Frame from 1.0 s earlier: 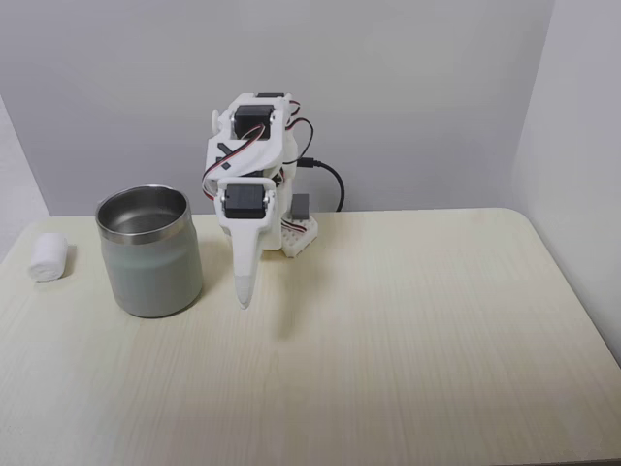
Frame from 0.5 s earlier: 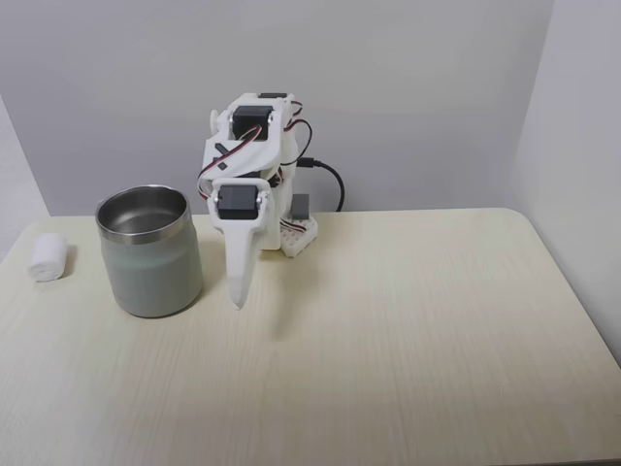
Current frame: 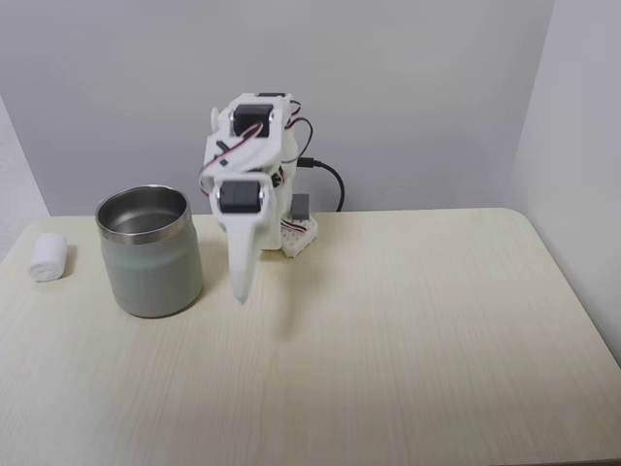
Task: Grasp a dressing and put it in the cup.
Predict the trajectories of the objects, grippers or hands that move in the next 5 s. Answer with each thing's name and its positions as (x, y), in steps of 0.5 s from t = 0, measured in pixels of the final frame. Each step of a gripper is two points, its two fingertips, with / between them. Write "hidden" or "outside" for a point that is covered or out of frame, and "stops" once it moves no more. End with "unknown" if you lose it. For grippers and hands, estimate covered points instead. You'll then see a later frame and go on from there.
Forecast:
white gauze roll: (49, 256) (49, 256) (49, 256) (49, 256) (49, 256) (49, 256) (49, 256) (49, 256) (56, 251) (48, 227) (36, 183)
white robot gripper: (241, 300)/(243, 302) (204, 229)/(207, 232) (168, 159)/(171, 162) (131, 88)/(135, 92) (29, 101)/(43, 108) (3, 146)/(26, 145) (4, 198)/(44, 192) (22, 243)/(69, 232) (40, 254)/(72, 243) (34, 236)/(61, 226) (20, 190)/(50, 184)

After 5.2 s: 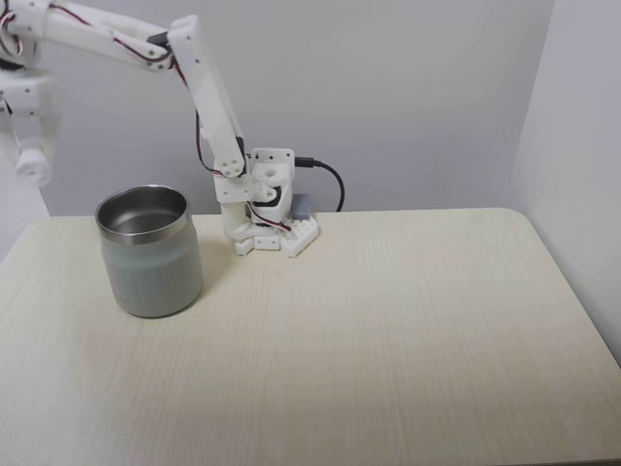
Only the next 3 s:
white gauze roll: (33, 163) (31, 120) (67, 113) (96, 140) (122, 175) hidden hidden
white robot gripper: (17, 170)/(48, 166) (12, 123)/(44, 123) (47, 123)/(80, 118) (75, 151)/(107, 145) (99, 184)/(131, 179) (99, 191)/(134, 188) (92, 193)/(132, 192)

